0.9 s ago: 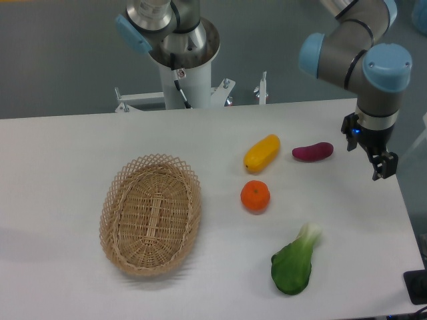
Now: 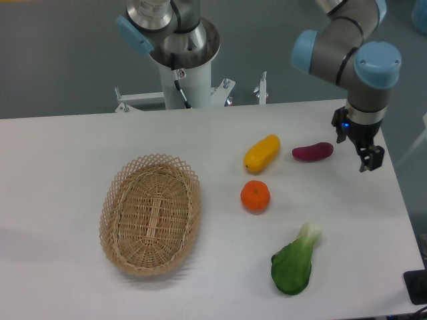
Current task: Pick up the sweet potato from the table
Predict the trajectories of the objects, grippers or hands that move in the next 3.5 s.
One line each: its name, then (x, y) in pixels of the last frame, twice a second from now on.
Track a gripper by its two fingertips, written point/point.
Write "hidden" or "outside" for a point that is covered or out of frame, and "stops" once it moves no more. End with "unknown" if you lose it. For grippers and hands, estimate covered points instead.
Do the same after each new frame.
purple sweet potato: (313, 152) (313, 152) (314, 152) (318, 154) (322, 156) (340, 164) (353, 201) (335, 218)
gripper: (366, 167)/(344, 141) (347, 157)/(330, 130) (336, 164)/(321, 138) (331, 163)/(318, 139) (335, 156)/(332, 151) (354, 159)/(351, 156) (380, 198)/(377, 195) (354, 214)/(351, 211)

